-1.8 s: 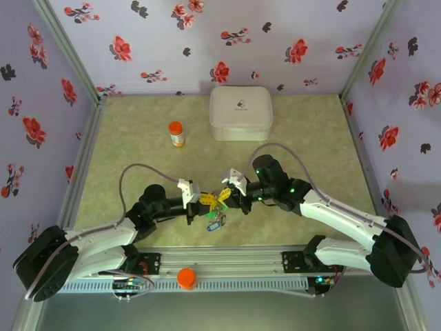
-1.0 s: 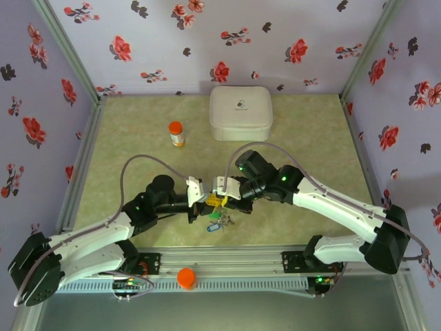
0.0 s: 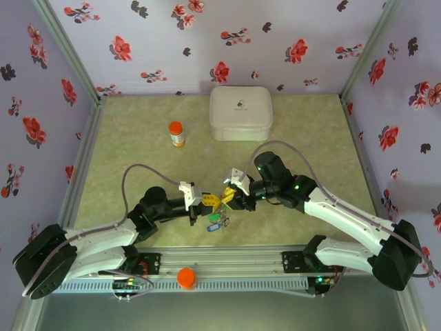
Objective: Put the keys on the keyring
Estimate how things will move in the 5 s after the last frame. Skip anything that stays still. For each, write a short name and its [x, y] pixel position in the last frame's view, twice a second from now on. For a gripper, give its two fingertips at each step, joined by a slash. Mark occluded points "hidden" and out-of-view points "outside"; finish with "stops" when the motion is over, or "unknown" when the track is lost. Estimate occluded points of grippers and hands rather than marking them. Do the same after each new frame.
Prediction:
robot's right gripper: [224, 201]/[224, 196] [223, 201]/[224, 198] [223, 201]/[223, 201] [227, 201]/[227, 201] [227, 203]/[227, 203] [233, 208]/[235, 199] [226, 206]/[227, 201] [224, 207]/[224, 207] [228, 209]/[229, 202] [225, 212]/[227, 204] [227, 203]/[227, 203]

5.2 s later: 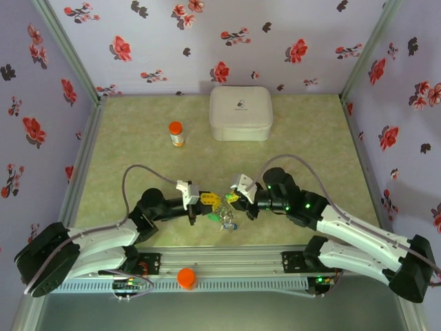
metal keyring disc with tagged keys: [224, 212] [219, 202] [201, 189] [192, 190] [200, 206] [205, 211] [205, 212] [206, 211] [206, 211] [208, 209] [214, 204]
key with green tag: [228, 198] [220, 189] [202, 181] [198, 193] [214, 222] [218, 232] [218, 235] [219, 235] [219, 235] [220, 233] [225, 229]
robot's left gripper: [221, 200]/[221, 200] [201, 184]/[212, 204] [136, 167]/[161, 171] [134, 161]/[159, 160] [139, 160]/[164, 155] [157, 162]/[175, 159] [164, 167]/[181, 165] [148, 178]/[165, 170] [149, 178]/[165, 170] [159, 180]/[175, 174] [170, 183]/[187, 180]
robot's right gripper: [229, 198]/[229, 198] [224, 191]/[224, 191] [189, 175]/[189, 174] [203, 206]/[203, 205] [218, 224]/[218, 223] [222, 236]/[223, 229] [212, 225]/[215, 220] [206, 219]/[212, 214] [205, 214]/[212, 211] [216, 206]/[222, 204] [225, 198]/[231, 196]

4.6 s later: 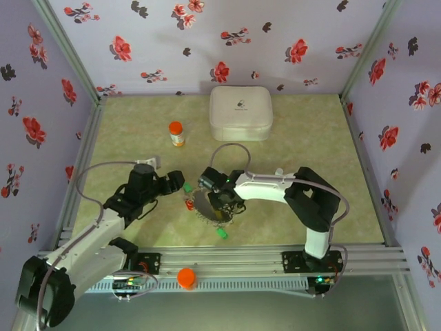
key with green tag: [221, 232] [226, 228] [229, 226] stops
robot's left gripper: [164, 180]/[181, 175] [169, 183]/[186, 180] [170, 178]/[185, 175] [171, 179]/[186, 176] [171, 179]/[186, 176] [171, 180]/[186, 177] [171, 180]/[186, 177] [171, 180]/[186, 178] [171, 180]/[186, 177] [173, 181]/[188, 179] [165, 182]/[180, 179]
robot's right gripper: [218, 203]/[225, 200] [221, 200]/[228, 198] [216, 208]/[220, 208] [219, 210]/[222, 211] [218, 214]/[222, 215] [216, 214]/[220, 215] [216, 215]/[219, 216] [215, 216]/[218, 216] [216, 215]/[216, 215] [219, 212]/[222, 213] [214, 209]/[217, 202]

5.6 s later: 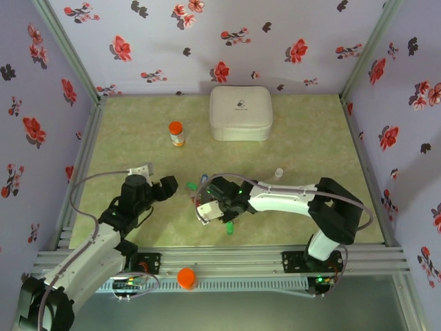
robot's right gripper: [219, 211]/[216, 205] [212, 212]/[209, 207] [210, 213]/[207, 209] [208, 212]/[206, 208] [206, 208]/[204, 203] [203, 212]/[202, 207] [203, 215]/[203, 211] [205, 214]/[205, 209] [207, 207]/[207, 206] [207, 201]/[207, 201] [206, 200]/[206, 200]

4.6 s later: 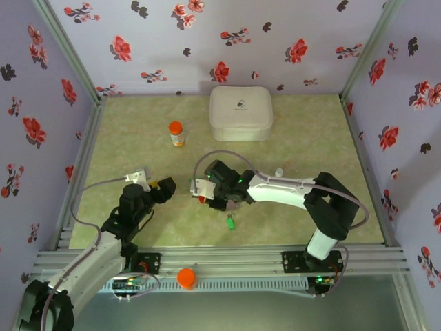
robot's left gripper: [158, 182]/[172, 178] [170, 181]/[181, 182] [171, 182]/[182, 183] [166, 180]/[177, 180] [166, 180]/[177, 180] [166, 180]/[177, 180] [166, 180]/[177, 180] [169, 176]/[180, 177] [193, 184]/[194, 185] [205, 198]/[205, 198] [204, 195]/[206, 201]
robot's right gripper: [207, 199]/[207, 199] [206, 199]/[206, 199] [209, 205]/[209, 201] [207, 210]/[207, 206] [208, 211]/[208, 207] [207, 212]/[206, 207] [205, 205]/[205, 205] [210, 202]/[210, 202] [213, 196]/[213, 196] stops

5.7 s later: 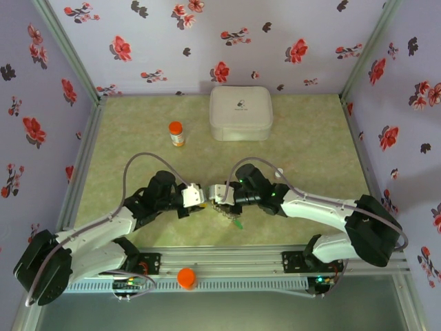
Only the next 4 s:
robot's left gripper: [206, 197]/[207, 202] [206, 201]/[206, 201] [205, 201]/[205, 201] [208, 196]/[208, 196] [209, 197]/[209, 197] [210, 196]/[210, 196] [210, 197]/[210, 197] [208, 192]/[211, 200] [204, 186]/[208, 194]
robot's right gripper: [214, 201]/[213, 201] [214, 200]/[214, 200] [215, 203]/[215, 203] [214, 214]/[213, 207] [218, 193]/[219, 186] [215, 196]/[216, 190] [214, 195]/[214, 191] [216, 194]/[216, 194] [218, 190]/[218, 190]

